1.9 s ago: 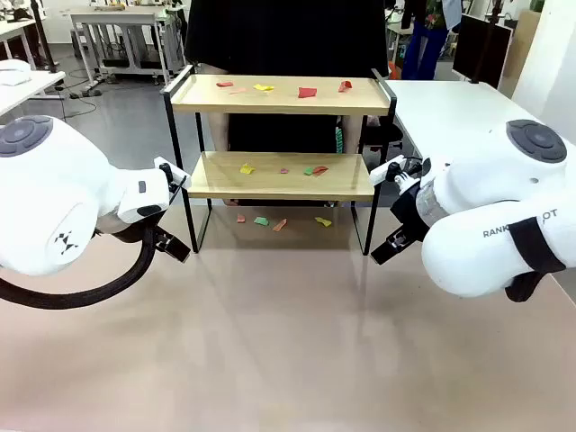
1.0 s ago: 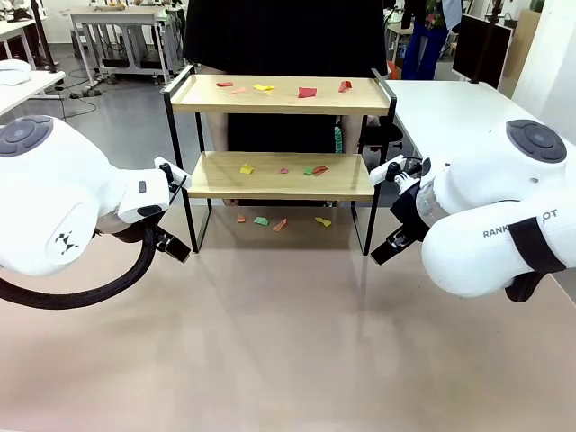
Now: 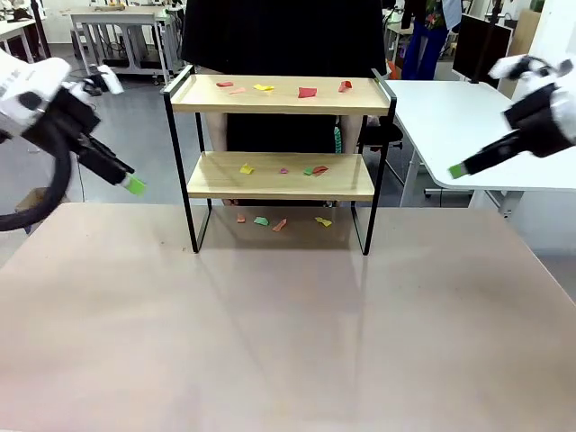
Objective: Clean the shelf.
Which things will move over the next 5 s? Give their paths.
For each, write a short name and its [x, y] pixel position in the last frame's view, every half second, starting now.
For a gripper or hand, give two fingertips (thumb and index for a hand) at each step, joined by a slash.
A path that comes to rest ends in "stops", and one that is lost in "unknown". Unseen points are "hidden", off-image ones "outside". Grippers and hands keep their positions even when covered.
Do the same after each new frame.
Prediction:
turquoise microfiber duster: [338, 169] [338, 169] [339, 169] [339, 169] [339, 169] [339, 169] [339, 169] [339, 169] [351, 165] [396, 143] [413, 112]
hand on the right: [329, 193]/[330, 206] [329, 193]/[330, 206] [330, 193]/[331, 206] [330, 193]/[331, 206] [330, 193]/[331, 206] [330, 193]/[330, 206] [330, 193]/[331, 206] [330, 193]/[331, 206] [345, 185]/[345, 198] [405, 143]/[401, 159] [424, 114]/[426, 130]
robot's left gripper: [141, 191]/[132, 174] [108, 195]/[120, 172] [106, 196]/[117, 172] [102, 184]/[116, 165] [84, 177]/[102, 157] [83, 181]/[100, 157] [82, 183]/[97, 158] [75, 177]/[91, 153] stops
robot's right gripper: [479, 160]/[452, 173] [512, 173]/[501, 189] [511, 172]/[500, 187] [528, 153]/[520, 163] [537, 161]/[534, 174] [538, 161]/[535, 177] [540, 160]/[535, 175] stops

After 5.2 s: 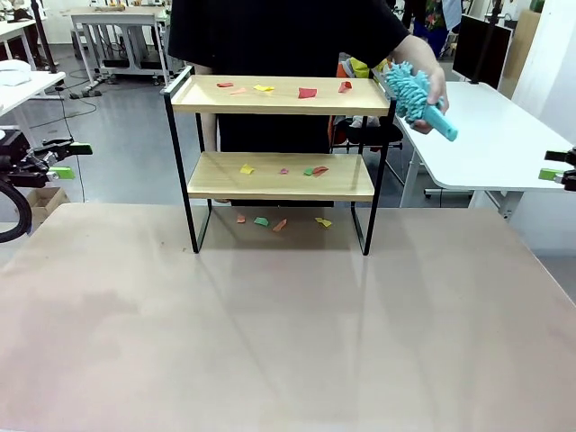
turquoise microfiber duster: [419, 100] [418, 99] [427, 109] [427, 112] [428, 115] stops
hand on the left: [224, 192]/[225, 201] [216, 186]/[216, 196] [231, 192]/[231, 201] [233, 192]/[233, 201] [235, 192]/[235, 201] stops
hand on the right: [432, 102]/[436, 119] [430, 101]/[434, 118] [438, 112]/[441, 129] [439, 116]/[442, 132] [440, 119]/[443, 135] [439, 119]/[443, 135] [438, 120]/[442, 135] [437, 121]/[441, 136] stops
robot's right gripper: [543, 157]/[539, 173] [543, 157]/[539, 173] [548, 149]/[543, 164] outside/[565, 80] [544, 68]/[517, 71] [540, 76]/[513, 77] [522, 86]/[489, 92] [494, 129]/[456, 136] [470, 146]/[434, 151] [464, 149]/[427, 154] [446, 158]/[441, 159]

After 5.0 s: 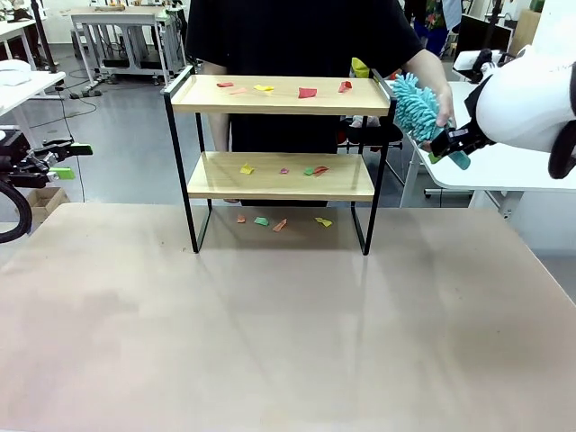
turquoise microfiber duster: [427, 119] [428, 118] [430, 118] [429, 124] [430, 126] [437, 133] [469, 172] [501, 210] [525, 248] [517, 284] [517, 286]
hand on the left: [239, 192]/[239, 201] [238, 192]/[238, 201] [238, 192]/[238, 201] [239, 192]/[239, 202] [240, 193]/[240, 203] [238, 193]/[238, 203] [238, 193]/[238, 203] [237, 193]/[237, 203] [237, 193]/[237, 203] [237, 193]/[237, 203] [254, 187]/[251, 198]
hand on the right: [440, 124]/[441, 139] [439, 122]/[442, 139] [447, 118]/[449, 134] [406, 91]/[405, 106] [357, 120]/[355, 135] [337, 182]/[339, 194] stops
robot's right gripper: [446, 158]/[441, 159] [453, 156]/[448, 157] [459, 152]/[453, 153] [458, 154]/[452, 155] [458, 154]/[452, 155] [475, 142]/[469, 144] [544, 126]/[538, 129] outside outside outside outside

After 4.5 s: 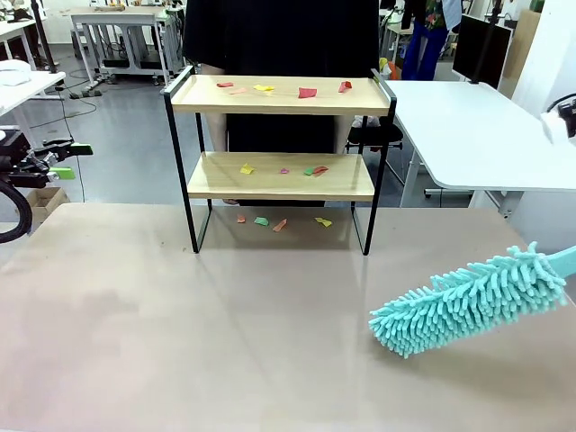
turquoise microfiber duster: [517, 284] [517, 286] [517, 286] [517, 286] [517, 286] [513, 285] [505, 283] [421, 279] [348, 266] [309, 254] [304, 259]
hand on the left: [237, 193]/[237, 203] [254, 187]/[251, 198] [284, 185]/[280, 198] [305, 195]/[303, 210] [305, 200]/[304, 215] [305, 200]/[304, 215] [306, 200]/[304, 215] [306, 200]/[304, 215] [293, 197]/[291, 211] [241, 184]/[238, 196] [237, 186]/[235, 197]
hand on the right: [335, 184]/[337, 195] [335, 184]/[337, 195] [334, 184]/[335, 195] [330, 184]/[330, 195] [325, 184]/[325, 195] [328, 184]/[327, 195] [334, 184]/[335, 195] stops
robot's right gripper: outside outside outside outside outside outside outside [515, 269]/[515, 274] [408, 289]/[402, 291] [349, 287]/[341, 288] [355, 287]/[347, 288]

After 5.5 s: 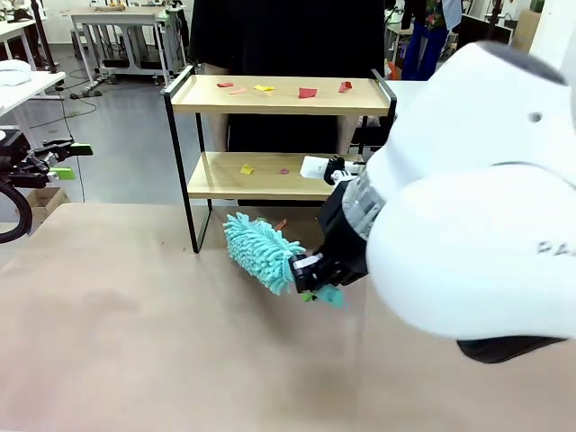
turquoise microfiber duster: [279, 262] [254, 260] [245, 258] [239, 252] [231, 251] [223, 251] [215, 248] [213, 245] [215, 245] [220, 245] [229, 239]
robot's right gripper: [308, 296]/[301, 297] [271, 304]/[264, 305] [258, 299]/[251, 299] [243, 291]/[236, 290] [240, 290]/[233, 289] [228, 290]/[221, 289] [210, 290]/[204, 289] [205, 290]/[199, 288] [205, 291]/[199, 289] [211, 294]/[205, 292] [220, 284]/[214, 282]

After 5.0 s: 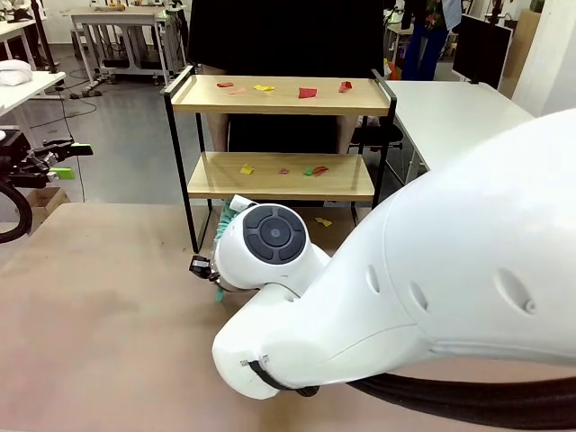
turquoise microfiber duster: [229, 239] [255, 240] [283, 241] [314, 243] [341, 236] [350, 229] [346, 229] [329, 229] [294, 238] [277, 243] [305, 255]
yellow paper scrap: [323, 221] hidden hidden hidden hidden hidden hidden hidden hidden hidden [372, 231]
robot's right gripper: [220, 284]/[214, 282] [250, 288]/[244, 286] [277, 283]/[271, 280] [309, 291]/[303, 289] [338, 287]/[332, 285] [349, 278]/[343, 276] [346, 276]/[340, 274] [337, 266]/[330, 265] [319, 274]/[313, 275] [310, 273]/[305, 275] [359, 280]/[353, 282]

